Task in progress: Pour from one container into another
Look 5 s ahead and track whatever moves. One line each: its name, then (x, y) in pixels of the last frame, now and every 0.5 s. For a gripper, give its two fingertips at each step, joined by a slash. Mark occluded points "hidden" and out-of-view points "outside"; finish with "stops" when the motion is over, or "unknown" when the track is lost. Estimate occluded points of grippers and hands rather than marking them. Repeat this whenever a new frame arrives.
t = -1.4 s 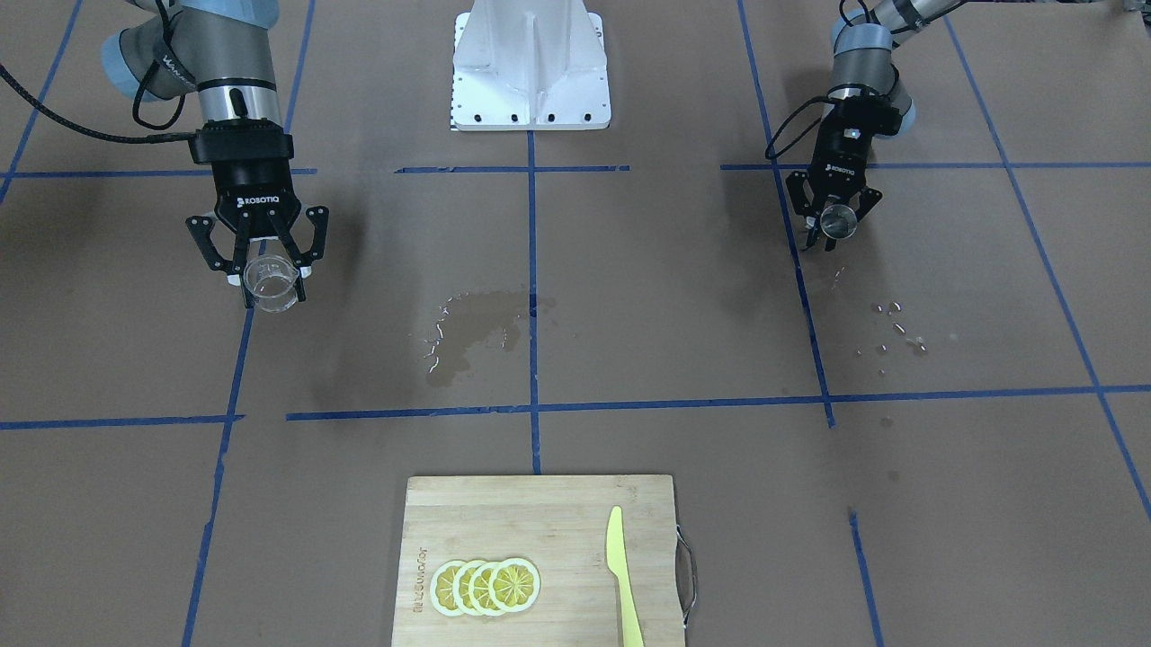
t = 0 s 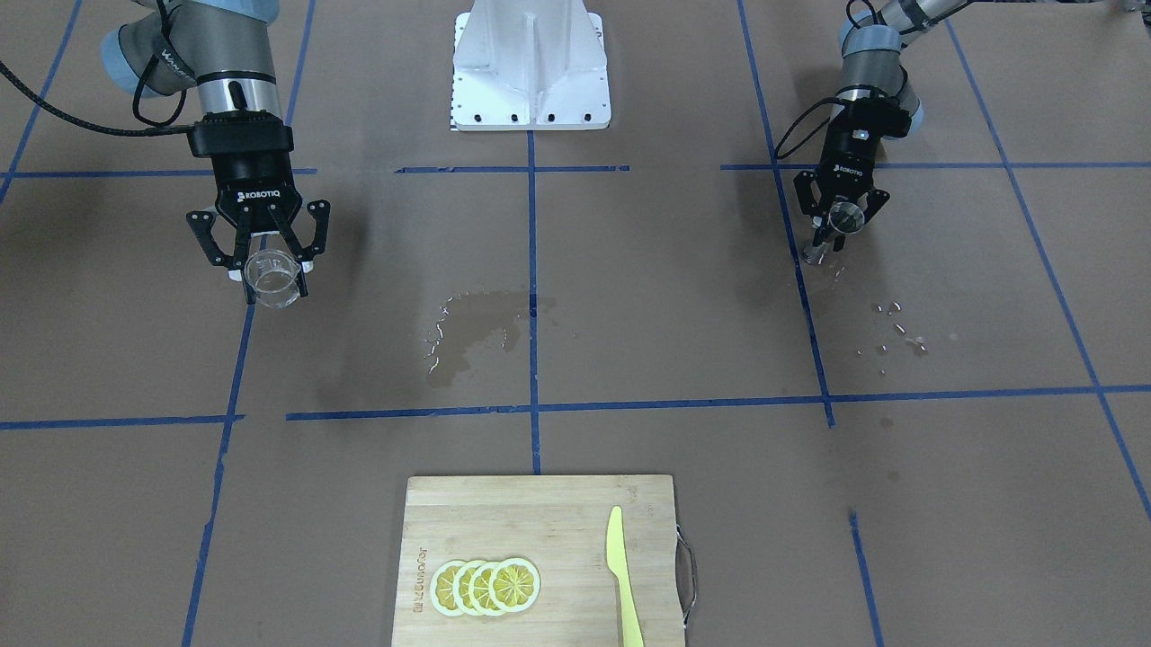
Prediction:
clear glass cup: (273, 277) (275, 277) (276, 277) (276, 277) (276, 278) (273, 284) (269, 294) (264, 303) (253, 291) (242, 280) (230, 268)
robot's left gripper: (835, 251)/(816, 246) (844, 251)/(807, 241) (860, 243)/(813, 229) (864, 231)/(810, 210) (914, 211)/(858, 188) (994, 243)/(933, 224) (1044, 312)/(977, 292) (1096, 325)/(1029, 307) (1090, 299)/(1027, 282) (1084, 291)/(1022, 272) (1084, 290)/(1022, 272)
robot's right gripper: (298, 294)/(253, 300) (299, 294)/(254, 300) (302, 294)/(257, 300) (303, 294)/(257, 300) (303, 295)/(257, 301) (297, 296)/(252, 302) (294, 301)/(249, 306) (286, 320)/(244, 326) (227, 318)/(188, 323) (246, 290)/(208, 295) (251, 289)/(214, 294)

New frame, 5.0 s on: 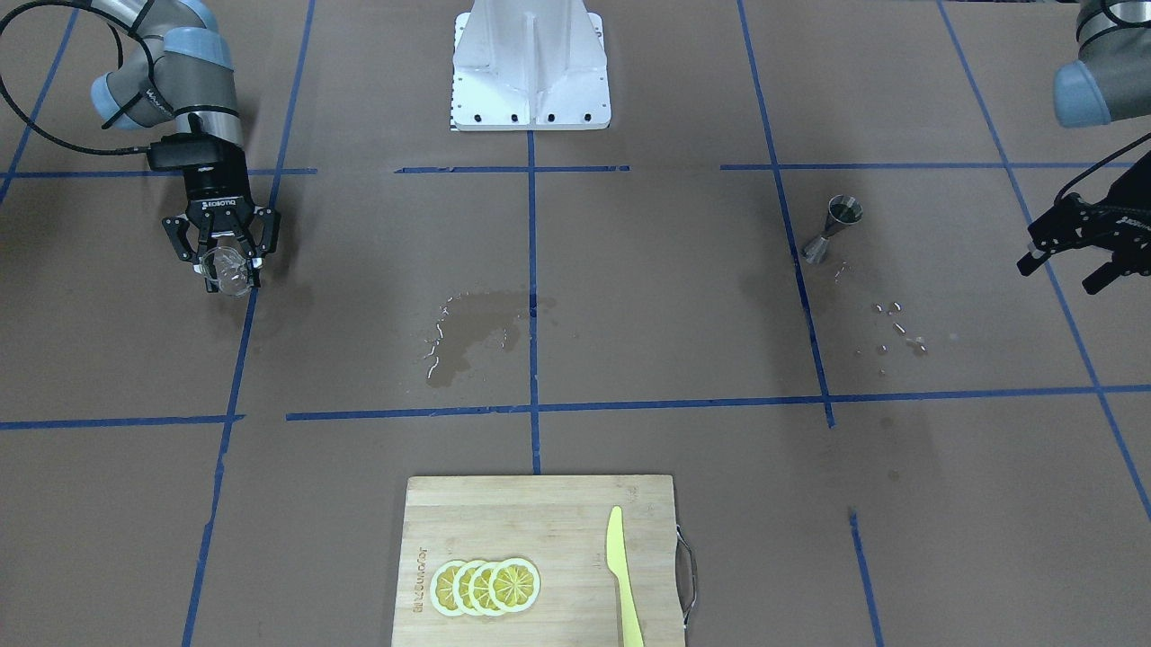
robot's right gripper: (251, 289)/(214, 294) (248, 293)/(212, 297) (245, 297)/(209, 301) (245, 298)/(209, 302) (247, 298)/(212, 302) (252, 296)/(208, 301) (260, 290)/(204, 297) (267, 290)/(210, 298) (272, 289)/(211, 297) (276, 283)/(213, 293) (267, 260)/(206, 276)

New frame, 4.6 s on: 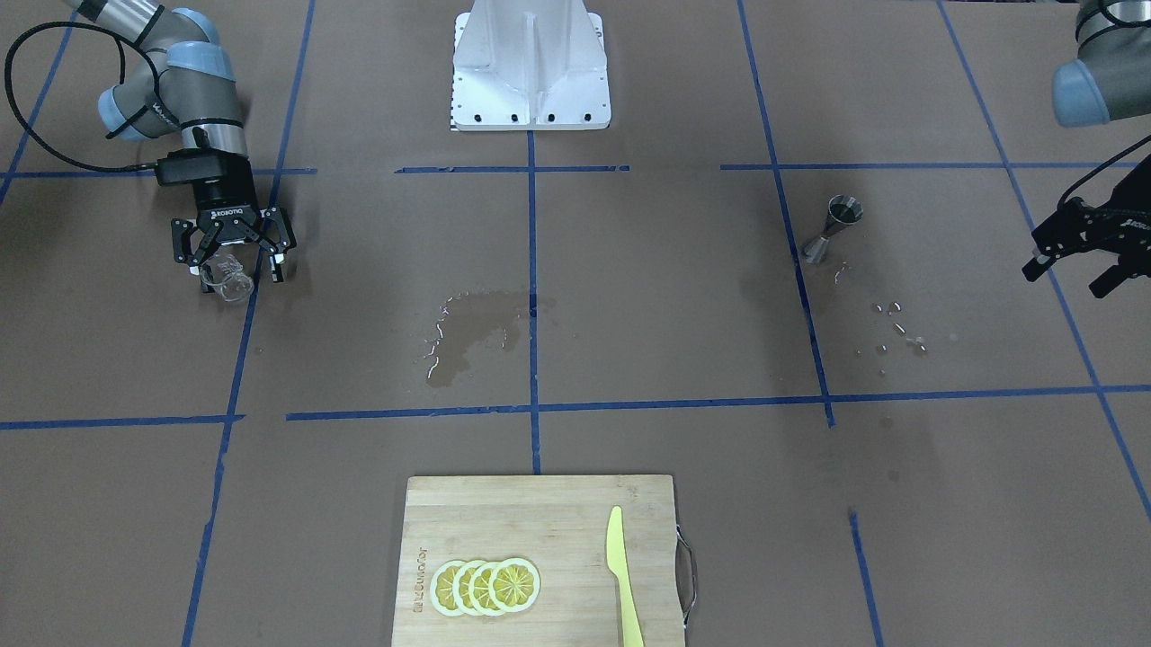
robot's left gripper: (1091, 294)/(1028, 278) (1091, 294)/(1029, 278) (1091, 297)/(1029, 281) (1092, 298)/(1029, 283) (1094, 302)/(1030, 284) outside/(1115, 284) outside outside/(1138, 222) outside/(1122, 217) outside/(1105, 217) outside
robot's right gripper: (277, 280)/(214, 292) (262, 251)/(201, 268) (203, 225)/(144, 245) (66, 259)/outside outside outside outside outside outside outside outside

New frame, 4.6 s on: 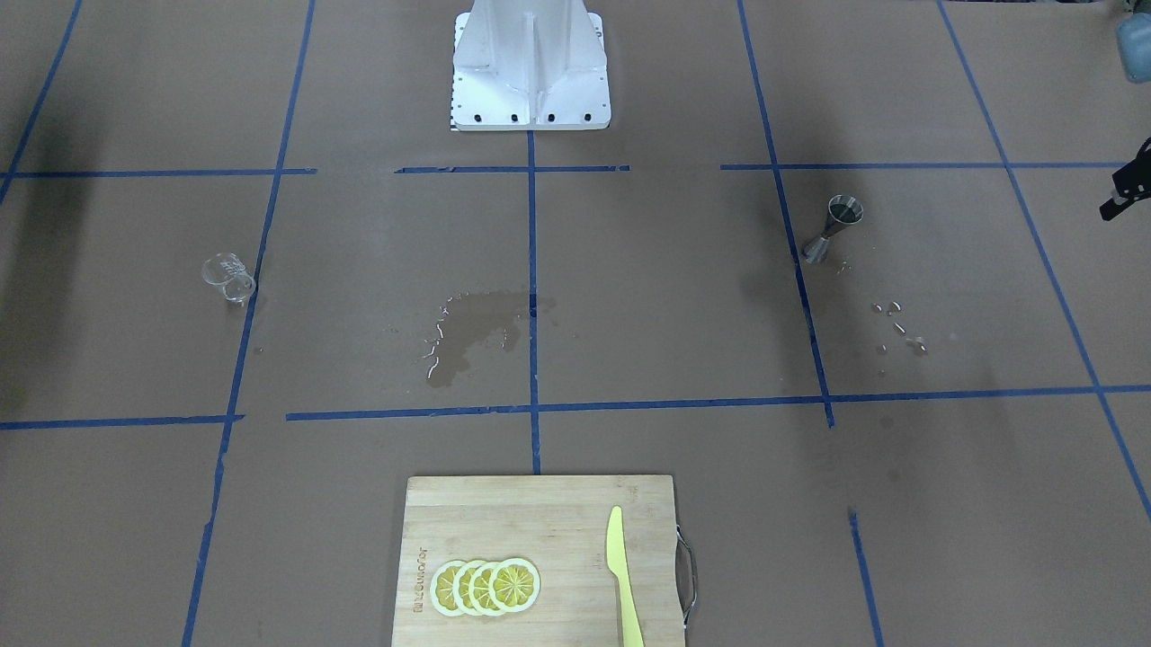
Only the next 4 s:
robot's left gripper: outside/(1108, 215) outside outside outside outside outside outside/(1141, 218) outside outside

